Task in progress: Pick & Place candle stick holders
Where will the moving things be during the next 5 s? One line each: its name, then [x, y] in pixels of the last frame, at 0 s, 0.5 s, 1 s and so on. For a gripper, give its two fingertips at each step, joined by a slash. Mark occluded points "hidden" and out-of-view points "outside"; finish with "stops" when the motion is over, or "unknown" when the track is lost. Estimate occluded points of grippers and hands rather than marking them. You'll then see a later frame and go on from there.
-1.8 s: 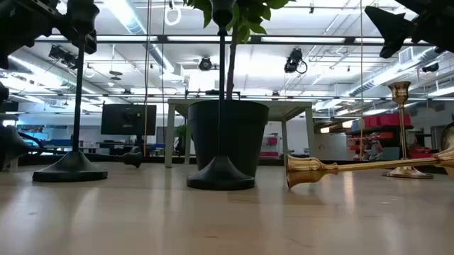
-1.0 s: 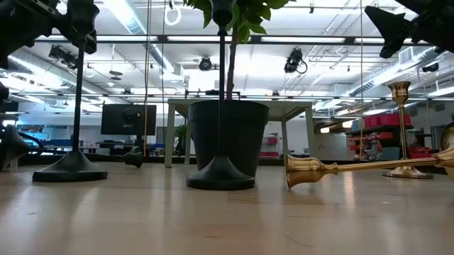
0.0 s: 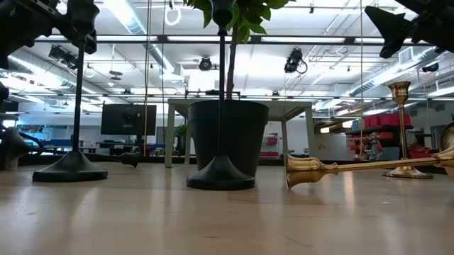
short gold candlestick holder: [404, 131] [404, 131] [404, 131] [404, 131] [404, 131] [404, 131] [404, 131] [403, 131] [402, 131] [397, 131] [391, 130]
robot's right gripper: outside/[365, 11] outside/[366, 8] [368, 3]/[359, 19] [371, 38]/[368, 52] [415, 64]/[414, 75] [423, 82]/[423, 91] [417, 102]/[418, 110] [406, 121]/[408, 129] [394, 122]/[397, 129] [389, 125]/[390, 127] [389, 126]/[389, 126]

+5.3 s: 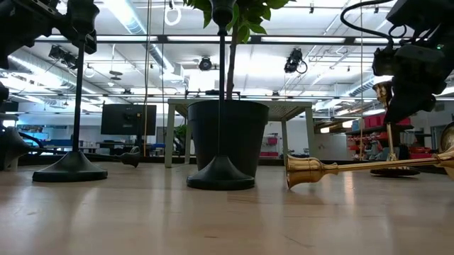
short gold candlestick holder: [389, 130] [382, 116] [362, 79] [340, 52] [314, 57] [292, 68] [280, 75] [278, 78] [278, 80] [276, 83] [275, 84]
robot's right gripper: [386, 124]/[386, 124] [379, 112]/[379, 112] [361, 64]/[361, 64] [338, 48]/[338, 48] [313, 54]/[313, 54] [291, 64]/[291, 64] [277, 76]/[277, 76] [279, 81]/[279, 81] [276, 78]/[276, 78] [274, 87]/[274, 87] [274, 88]/[276, 89]

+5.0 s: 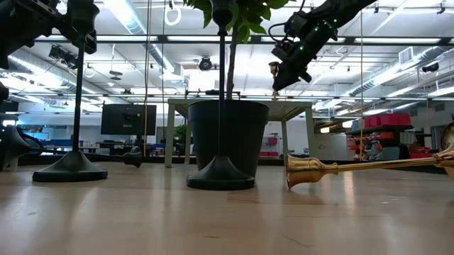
robot's right gripper: [274, 88]/[276, 89] [273, 88]/[277, 90] [283, 80]/[289, 84] [301, 62]/[306, 67] [321, 46]/[324, 53] [344, 30]/[344, 40] [377, 16]/[373, 30] [429, 7]/[413, 28] outside outside outside

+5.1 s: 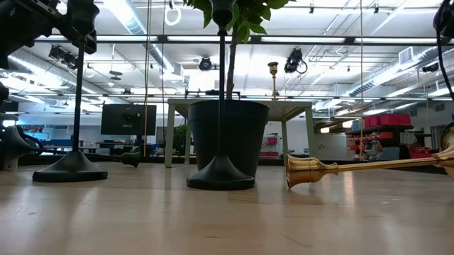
medium gold candlestick holder: hidden hidden hidden hidden hidden hidden hidden hidden [415, 28] [373, 15] [348, 22]
robot's right gripper: outside outside outside outside outside outside outside [453, 20]/[452, 21] outside outside [341, 9]/[341, 9]

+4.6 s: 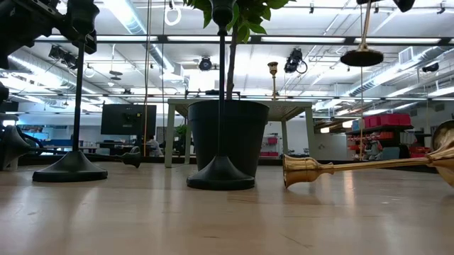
medium gold candlestick holder: [367, 16] [343, 23] [322, 35] [302, 48] [289, 62] [283, 70] [282, 72] [282, 72] [280, 72] stops
robot's right gripper: [359, 1]/[359, 1] [337, 10]/[337, 10] [315, 28]/[315, 28] [296, 45]/[296, 45] [281, 55]/[281, 56] [276, 67]/[276, 67] [276, 67]/[276, 67] [276, 67]/[276, 68] [273, 64]/[274, 65] [272, 62]/[272, 63] [271, 61]/[273, 64]

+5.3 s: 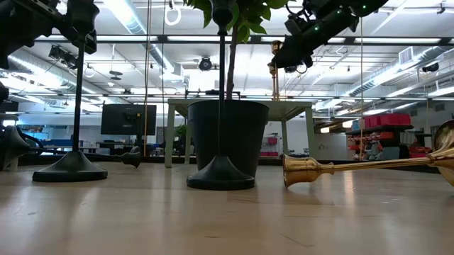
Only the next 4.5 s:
robot's right gripper: [272, 62]/[275, 66] [289, 57]/[293, 61] [313, 56]/[315, 62] [332, 49]/[331, 58] [358, 57]/[357, 66] [370, 88]/[369, 97] [377, 111]/[373, 120] [389, 125]/[381, 136] [400, 136]/[389, 149] [404, 152]/[393, 164]

